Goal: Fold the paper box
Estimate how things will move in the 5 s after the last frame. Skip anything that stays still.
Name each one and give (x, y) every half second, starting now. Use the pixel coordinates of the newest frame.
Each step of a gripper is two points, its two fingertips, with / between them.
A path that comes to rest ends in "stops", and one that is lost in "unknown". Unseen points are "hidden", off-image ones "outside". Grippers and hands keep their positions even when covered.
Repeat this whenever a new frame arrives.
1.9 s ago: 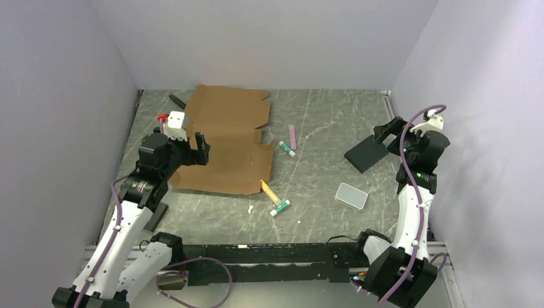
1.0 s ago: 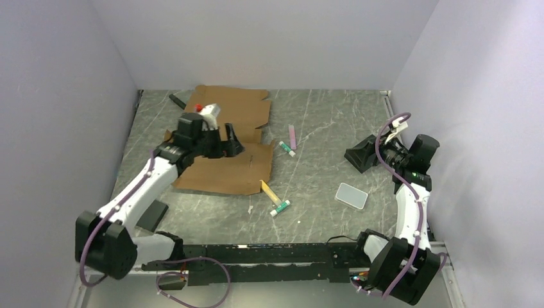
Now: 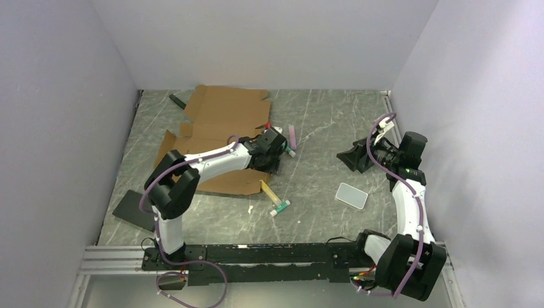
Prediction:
brown cardboard box: (221, 140) (224, 135) (238, 131) (263, 128) (275, 123) (288, 116) (299, 115) (291, 135) (294, 135) (301, 112) (312, 95)
yellow highlighter: (270, 192) (272, 191) (272, 191) (272, 191) (276, 189) (279, 188) (279, 188) (279, 188) (279, 188) hidden (287, 174)
robot's left gripper: (264, 169)/(274, 171) (272, 143)/(272, 143) (275, 110)/(275, 110) (290, 101)/(290, 101) (304, 100)/(304, 100) (296, 103)/(301, 97) (241, 126)/(262, 134) (232, 136)/(250, 160) (246, 173)/(259, 192) (259, 187)/(274, 205) (272, 180)/(283, 191)
robot's right gripper: (338, 154)/(353, 143) (337, 155)/(352, 144) (320, 163)/(331, 148) (311, 161)/(320, 146) (307, 148)/(317, 139) (320, 127)/(320, 127) (328, 110)/(329, 110) (338, 106)/(339, 105) (364, 89)/(365, 88) (377, 84)/(378, 84) (377, 89)/(377, 89)

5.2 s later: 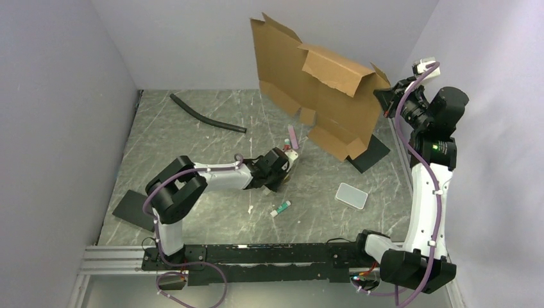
brown cardboard box: (319, 90) (329, 90) (331, 92) (331, 98) (331, 102) (331, 103) (330, 104) (329, 106) (322, 104) (299, 124) (272, 162)
yellow highlighter: (287, 174) (211, 161) (187, 155) (189, 153) (189, 153) (189, 153) (189, 153) (189, 153) (189, 153) (189, 153) hidden
green and white glue stick: (280, 208) (280, 208) (280, 208) (280, 208) hidden hidden hidden (196, 138) (195, 138) hidden hidden
robot's left gripper: (276, 182)/(279, 184) (202, 161)/(206, 160) (183, 153)/(199, 147) (267, 189)/(282, 203) (275, 205)/(285, 217) (258, 190)/(258, 190) (200, 129)/(200, 129) (193, 136)/(205, 134) (195, 105)/(218, 109) (203, 110)/(222, 133) (221, 115)/(233, 147)
robot's right gripper: (376, 90)/(377, 90) (376, 93)/(376, 93) (373, 97)/(374, 97) (371, 104)/(372, 104) (370, 107)/(370, 107) (369, 108)/(369, 108) (367, 109)/(367, 109) (366, 109)/(367, 109) (370, 97)/(370, 97) (359, 107)/(360, 107) (342, 118)/(343, 118)

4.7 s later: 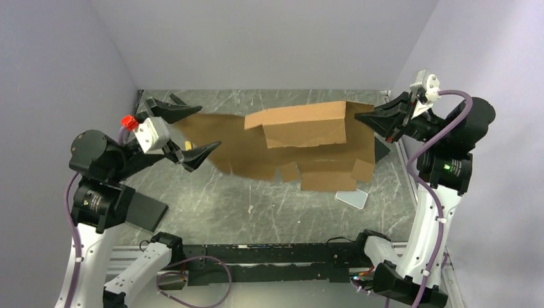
brown cardboard box: (283, 145) (266, 171) (272, 161) (279, 151) (276, 151) (274, 151) (271, 152) (268, 156) (285, 147) (289, 169) (284, 176)
robot's left gripper: (204, 107)/(221, 138) (238, 124)/(247, 155) (254, 128)/(260, 147) (244, 118)/(254, 142) (248, 113)/(254, 129) (254, 113)/(254, 113) (250, 115)/(250, 115) (247, 122)/(247, 122) (248, 123)/(248, 123) (251, 142)/(251, 142) (230, 166)/(243, 169)
robot's right gripper: (356, 112)/(357, 112) (335, 120)/(335, 120) (332, 120)/(332, 119) (331, 121)/(331, 121) (331, 122)/(331, 122) (331, 122)/(331, 122) (333, 125)/(334, 123) (330, 135)/(333, 133) (336, 123)/(336, 123) (323, 99)/(324, 98) (297, 122)/(298, 122)

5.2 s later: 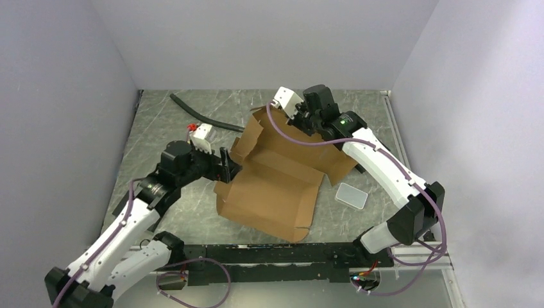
brown cardboard box: (280, 174) (280, 174) (280, 176) (281, 178) (287, 186) stops
robot's left gripper: (222, 160)/(241, 166) (239, 142)/(259, 156) (230, 135)/(251, 141) (231, 137)/(232, 137) (225, 140)/(246, 146) (239, 116)/(244, 118) (261, 125)/(261, 125) (261, 134)/(265, 136) (231, 178)/(242, 180) (228, 159)/(245, 164) (239, 146)/(239, 146)
robot's right gripper: (300, 121)/(300, 121) (296, 122)/(296, 122) (294, 124)/(294, 123) (294, 128)/(294, 128) (299, 131)/(299, 131) stops

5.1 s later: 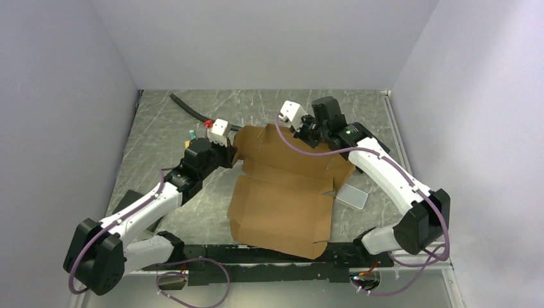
brown cardboard box: (286, 189) (285, 189) (282, 183) (281, 187) (280, 190) (279, 189) (278, 182) (277, 172) (277, 175) stops
robot's left gripper: (236, 148)/(236, 148) (233, 148)/(233, 148) (227, 149)/(242, 153) (225, 168)/(240, 169) (238, 136)/(250, 136) (253, 133)/(254, 133) (259, 136)/(261, 136) (238, 150)/(248, 149) (226, 142)/(244, 144) (213, 137)/(230, 137) (217, 138)/(232, 138)
robot's right gripper: (300, 136)/(301, 134) (318, 144)/(320, 140) (322, 142)/(322, 142) (312, 142)/(313, 142) (310, 143)/(311, 142) (310, 143)/(310, 142) (308, 143)/(308, 143) (316, 134)/(316, 134) (312, 139)/(312, 138) stops

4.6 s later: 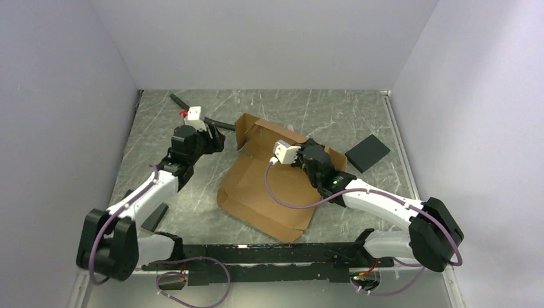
brown cardboard box: (276, 178) (276, 178) (275, 176) (274, 175) (272, 179) (271, 183) (268, 186) stops
robot's left gripper: (210, 137)/(224, 136) (217, 140)/(233, 142) (228, 134)/(240, 136) (240, 129)/(240, 129) (241, 133)/(241, 133) (244, 141)/(244, 141) (248, 151)/(248, 151) (246, 159)/(246, 159) (244, 163)/(248, 163) (231, 162)/(242, 162) (226, 157)/(242, 163)
robot's right gripper: (309, 140)/(309, 139) (308, 141)/(309, 140) (307, 139)/(308, 138) (306, 138)/(306, 138) (309, 138)/(309, 137) (308, 139)/(308, 139) (306, 144)/(306, 144) (304, 150)/(304, 150) stops

